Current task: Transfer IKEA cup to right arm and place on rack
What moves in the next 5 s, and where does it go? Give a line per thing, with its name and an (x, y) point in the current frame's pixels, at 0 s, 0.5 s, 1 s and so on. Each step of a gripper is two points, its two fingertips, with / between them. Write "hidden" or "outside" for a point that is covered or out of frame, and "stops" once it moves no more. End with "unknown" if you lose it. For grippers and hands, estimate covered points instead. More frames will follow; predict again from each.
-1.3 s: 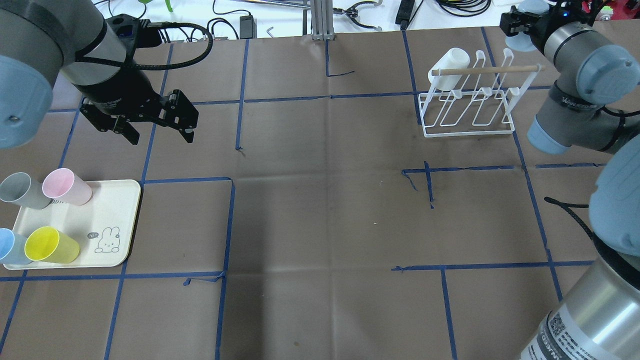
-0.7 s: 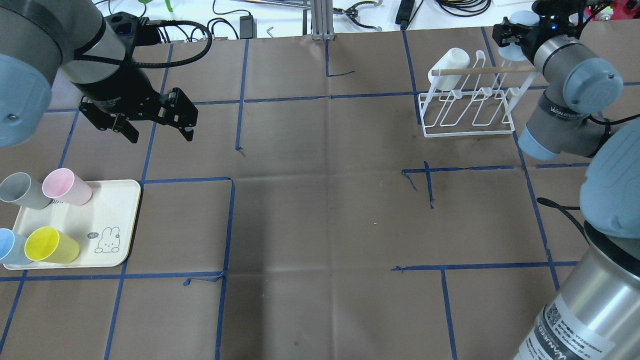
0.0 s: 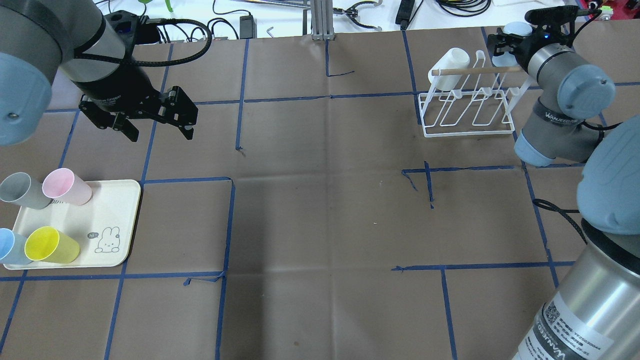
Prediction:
light blue cup: (509, 45) (498, 63) (497, 65) (497, 65) hidden hidden hidden hidden hidden hidden hidden
robot's right gripper: (497, 31)/(526, 28) (495, 28)/(534, 24) (499, 21)/(539, 18) (488, 31)/(531, 30) (466, 85)/(515, 85) (443, 115)/(495, 113) (441, 122)/(493, 121) (433, 116)/(486, 116) (436, 101)/(491, 100) (435, 105)/(489, 104) (433, 111)/(487, 110)

